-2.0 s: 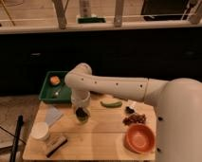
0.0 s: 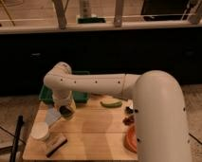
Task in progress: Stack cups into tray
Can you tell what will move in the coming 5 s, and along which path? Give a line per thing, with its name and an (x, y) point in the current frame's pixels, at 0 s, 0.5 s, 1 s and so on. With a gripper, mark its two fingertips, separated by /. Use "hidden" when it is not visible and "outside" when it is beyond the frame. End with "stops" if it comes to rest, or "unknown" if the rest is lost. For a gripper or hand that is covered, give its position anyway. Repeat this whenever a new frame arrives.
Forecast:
stacked translucent cups with dark interior: (67, 113) (65, 109) (65, 107) (64, 103) (62, 98) (62, 93) (64, 87) (67, 83) (68, 83) (70, 84) (72, 85)
robot's right gripper: (66, 113)/(64, 113) (65, 110)/(63, 110) (65, 107)/(63, 107) (64, 104)/(62, 104) (63, 99)/(61, 98) (61, 94)/(60, 94) (65, 88)/(63, 88) (67, 84)/(65, 84) (69, 84)/(67, 83) (70, 85)/(69, 85) (72, 86)/(71, 86)

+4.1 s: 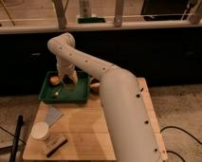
stacked translucent cups with dark interior: (69, 83) (71, 84) (72, 85) (73, 86) (74, 87) stops
robot's right gripper: (69, 84)/(68, 84) (71, 85)/(70, 85) (73, 87)/(71, 86) (79, 89)/(67, 87) (83, 90)/(64, 86) (82, 89)/(64, 85) (81, 88)/(63, 84) (80, 87)/(61, 84) stops

